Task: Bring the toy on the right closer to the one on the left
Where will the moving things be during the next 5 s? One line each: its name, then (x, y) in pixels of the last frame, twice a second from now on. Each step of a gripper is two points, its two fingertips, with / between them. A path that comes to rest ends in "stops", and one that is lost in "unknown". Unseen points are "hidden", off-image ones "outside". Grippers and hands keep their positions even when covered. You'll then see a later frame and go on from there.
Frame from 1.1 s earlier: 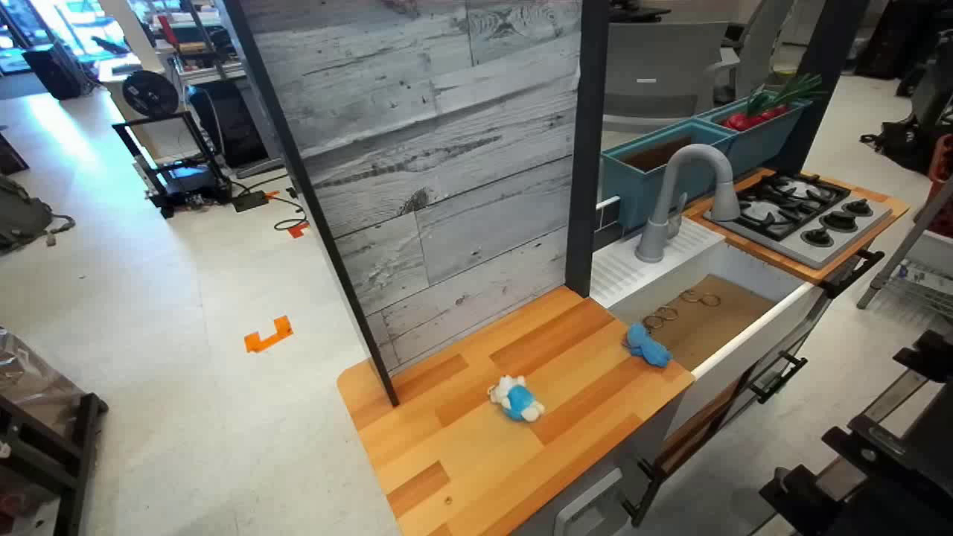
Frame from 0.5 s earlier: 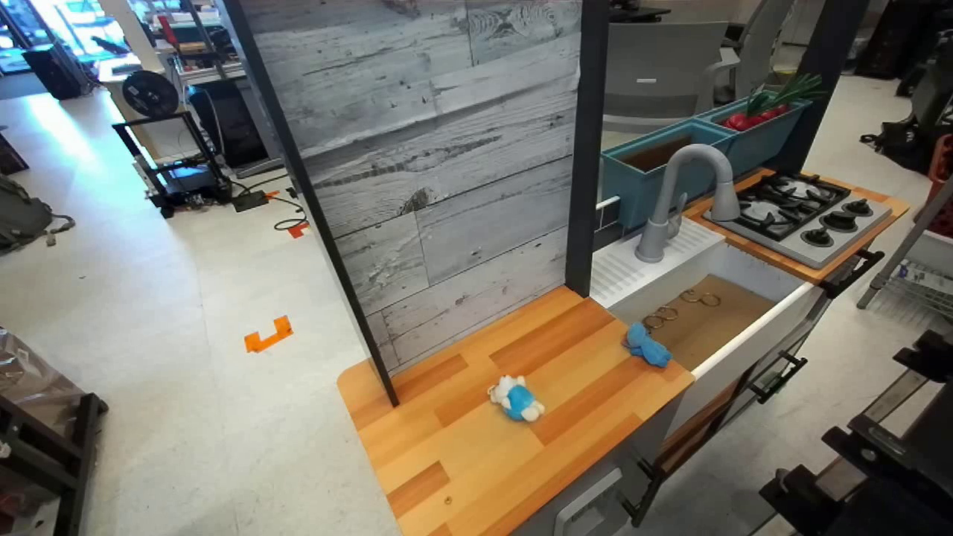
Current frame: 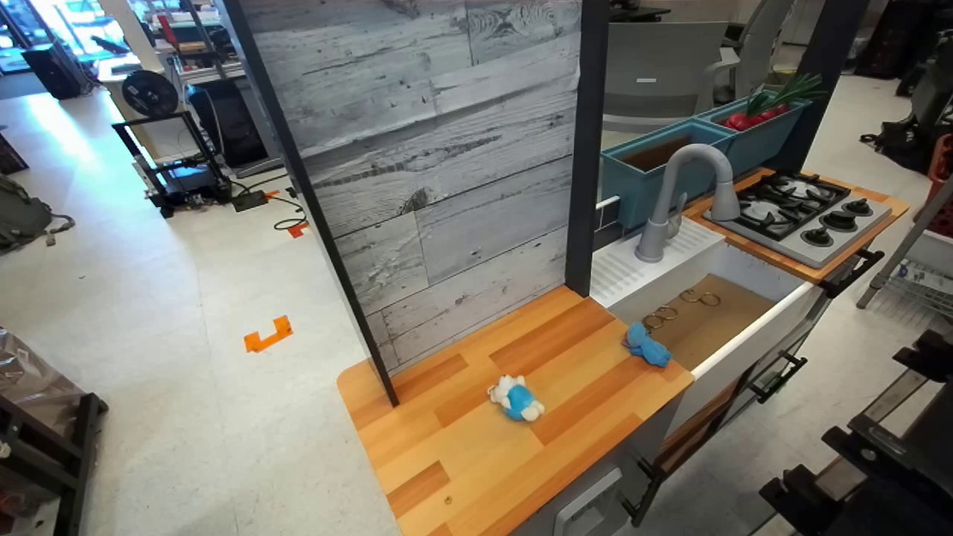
blue plush toy: (646, 345) (646, 345) (646, 345) (646, 345) (646, 345) (646, 345) (646, 345) (645, 345) (619, 331) (590, 317) (574, 327)
gripper: outside (845, 20)/(842, 35) (711, 144)/(688, 171) (693, 232)/(664, 265) (688, 276)/(656, 308) (689, 299)/(658, 332) (677, 311)/(651, 346) (656, 328)/(642, 355) (620, 333)/(616, 341) (574, 294)/(571, 301) (571, 322)/(568, 329)

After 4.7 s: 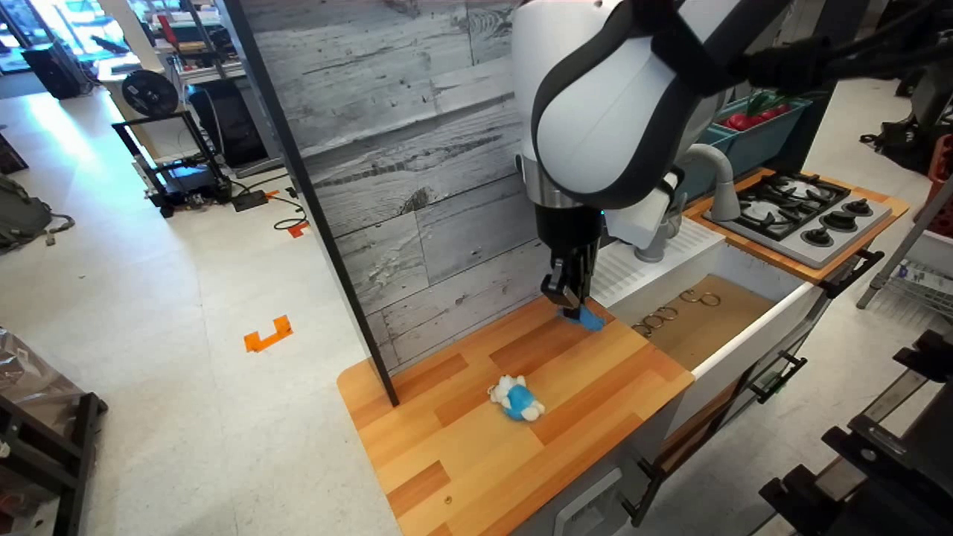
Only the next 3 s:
blue plush toy: (581, 314) (568, 338) (561, 353) stops
gripper: (577, 307)/(573, 313) (565, 331)/(562, 338) (558, 345)/(554, 352) (538, 332)/(525, 365) (526, 309)/(507, 359) (545, 295)/(521, 350) (582, 289)/(558, 348)

